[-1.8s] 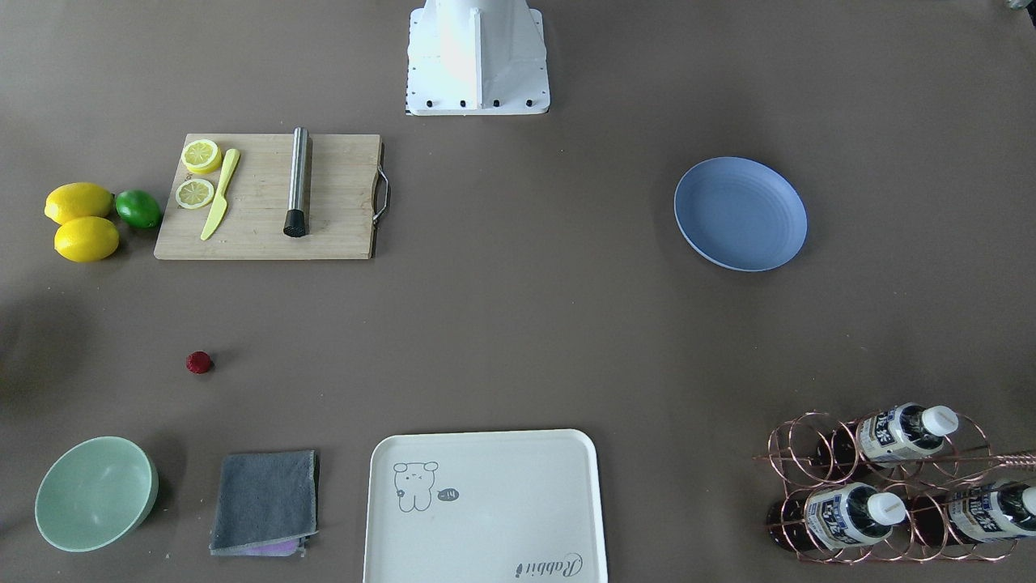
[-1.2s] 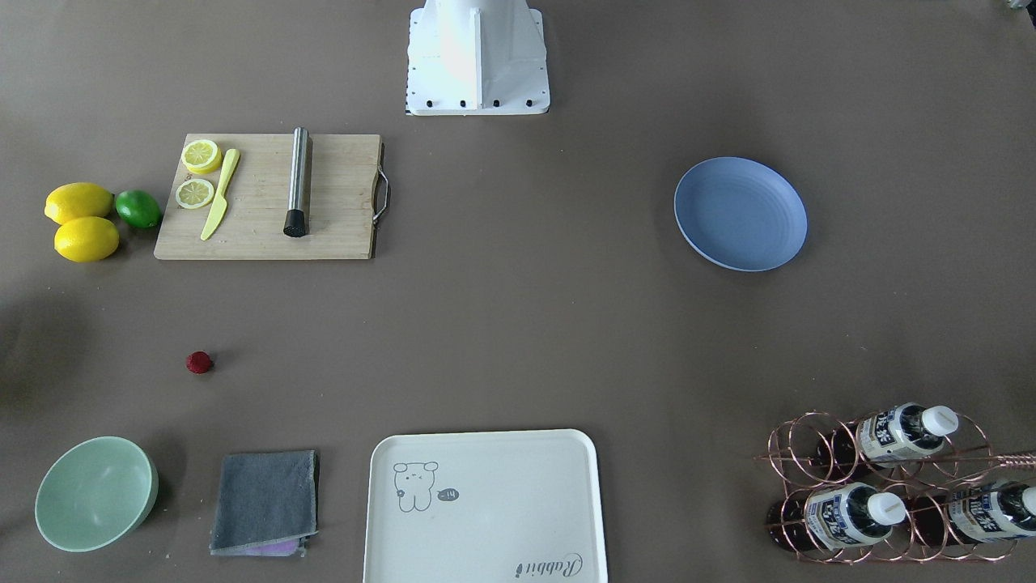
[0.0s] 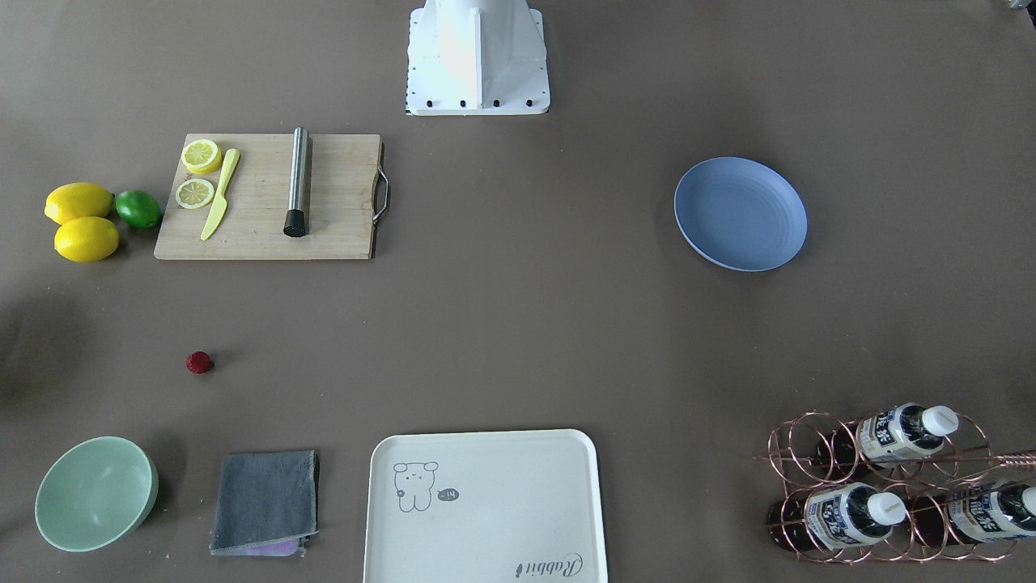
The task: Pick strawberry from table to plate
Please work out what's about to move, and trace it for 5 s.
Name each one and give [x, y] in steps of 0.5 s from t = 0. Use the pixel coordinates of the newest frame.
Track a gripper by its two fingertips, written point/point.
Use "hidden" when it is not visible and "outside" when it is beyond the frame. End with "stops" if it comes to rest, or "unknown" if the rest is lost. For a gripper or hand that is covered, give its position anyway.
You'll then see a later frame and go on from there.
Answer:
blue plate: [740, 214] [740, 214] [740, 214] [740, 214] [740, 214] [740, 214] [740, 214] [740, 214] [720, 218] [701, 222] [663, 229]
robot's left gripper: outside outside outside outside outside [978, 194]/[924, 190] [864, 208]/[815, 204] [826, 223]/[783, 220] [797, 225]/[779, 223] [775, 217]/[770, 216] [714, 227]/[711, 227]

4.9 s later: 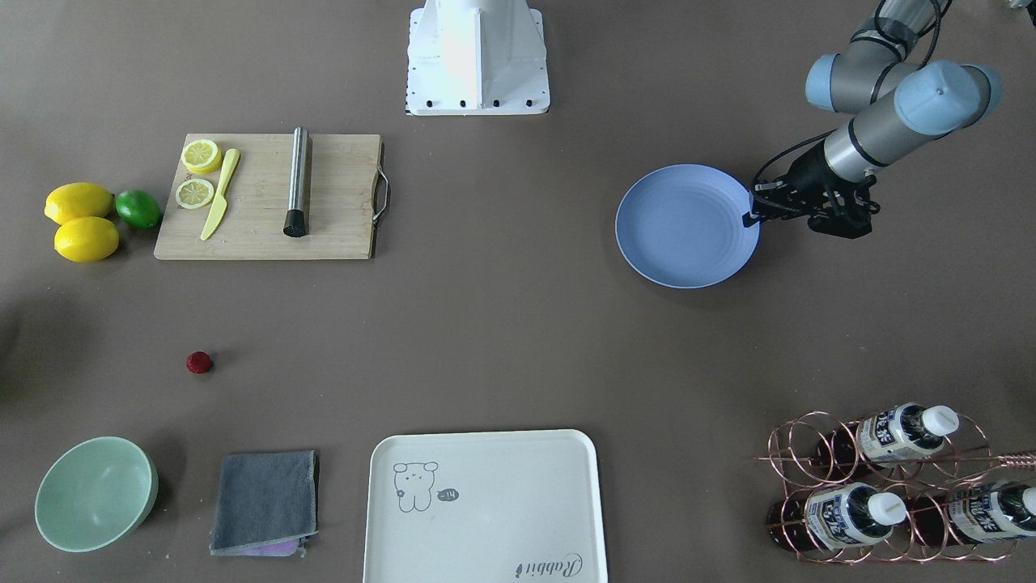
blue plate: [686, 225] [603, 240] [527, 254] [508, 262] [490, 270] stops
red strawberry: [199, 363] [199, 363] [199, 363] [199, 363] [199, 363] [199, 363] [199, 363] [257, 340] [368, 297] hidden hidden
robot's left gripper: [740, 222]/[737, 221] [647, 233]/[644, 233] [582, 243]/[579, 243] [549, 247]/[546, 247] [553, 253]/[549, 253] [555, 254]/[552, 254] [562, 254]/[546, 255] [589, 254]/[542, 258] [679, 281]/[631, 286] [800, 296]/[751, 297] [850, 292]/[802, 293]
robot's right gripper: outside outside [127, 301]/[61, 311] [197, 346]/[134, 356] [227, 350]/[166, 360] [227, 361]/[170, 369] [222, 365]/[182, 371] [247, 357]/[224, 360] [391, 301]/[370, 302] [478, 286]/[459, 286] [505, 282]/[486, 283]

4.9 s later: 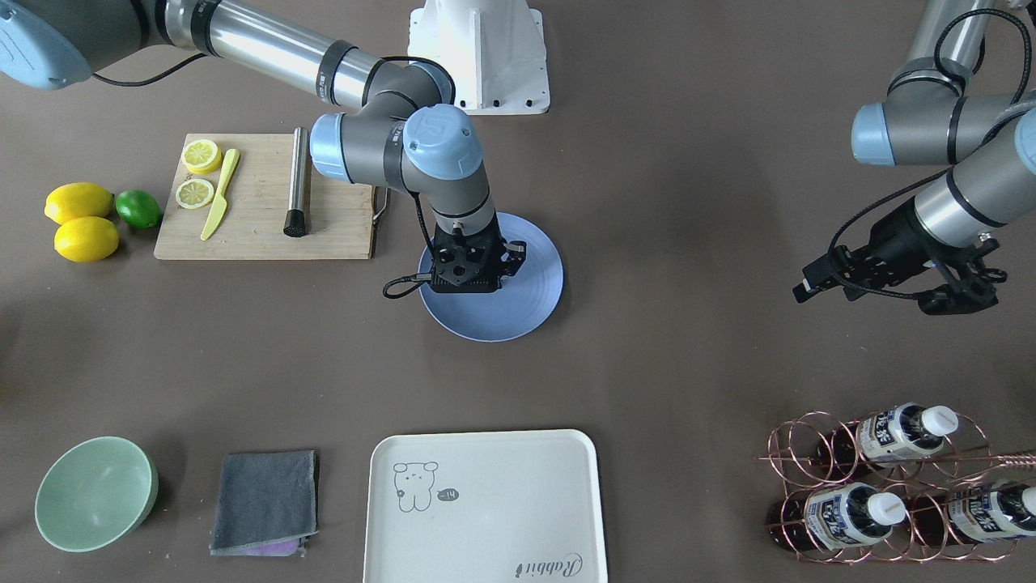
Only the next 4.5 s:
robot's left gripper: [846, 293]/[798, 294] [853, 291]/[805, 293] [869, 292]/[821, 293] [996, 287]/[935, 282] outside outside outside outside outside outside
robot's right gripper: [501, 286]/[482, 286] [508, 280]/[487, 281] [490, 275]/[430, 276] [305, 292]/[237, 301] [44, 314]/outside outside outside outside outside outside

